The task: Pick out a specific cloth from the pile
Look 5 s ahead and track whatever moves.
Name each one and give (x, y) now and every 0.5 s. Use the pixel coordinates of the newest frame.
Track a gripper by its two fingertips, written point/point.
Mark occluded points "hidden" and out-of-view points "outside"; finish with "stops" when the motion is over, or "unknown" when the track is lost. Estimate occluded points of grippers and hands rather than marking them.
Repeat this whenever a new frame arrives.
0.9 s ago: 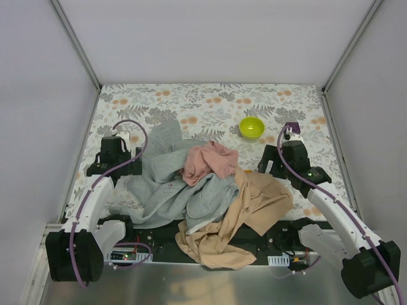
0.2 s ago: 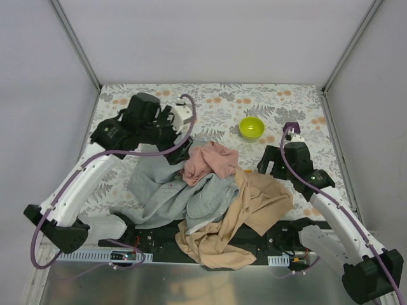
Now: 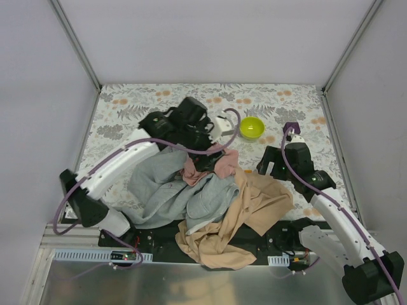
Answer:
pink cloth: (209, 163) (193, 155) (167, 155) (137, 174) (129, 178) (111, 183) (107, 187) stops
grey sweatshirt cloth: (176, 184) (177, 185) (177, 186) (176, 186) (175, 187) (162, 180) (164, 176) stops
orange cloth: (218, 186) (218, 186) (218, 186) (218, 186) (218, 186) (218, 186) (218, 186) (218, 186) (218, 188) (219, 169) (235, 92)
left gripper: (216, 164)/(202, 170) (189, 148)/(181, 153) (151, 145)/(146, 149) (138, 160)/(125, 175) (139, 154)/(124, 174) (125, 134)/(114, 162) (130, 132)/(119, 159) (138, 138)/(126, 166) (140, 141)/(127, 169) stops
right gripper: (259, 173)/(272, 177) (253, 173)/(266, 178) (242, 175)/(256, 178) (223, 190)/(236, 192) (192, 188)/(199, 189) (146, 166)/(154, 167) (167, 178)/(182, 172) (208, 199)/(222, 192) (215, 193)/(220, 194) (218, 147)/(223, 149) (242, 55)/(247, 59)

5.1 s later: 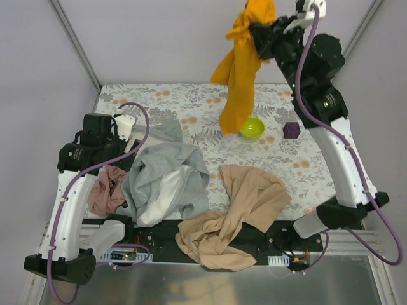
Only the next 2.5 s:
orange cloth: (242, 65) (246, 60) (242, 97) stops
left gripper: (140, 141)/(127, 169) (141, 142)/(129, 170) (144, 141)/(132, 168) (144, 139)/(132, 166) (143, 134)/(132, 150) (140, 140)/(128, 142)
right gripper: (251, 28)/(256, 32) (257, 26)/(261, 30) (243, 102)/(250, 103) (253, 103)/(265, 105) (262, 152)/(274, 156) (268, 161)/(280, 167)

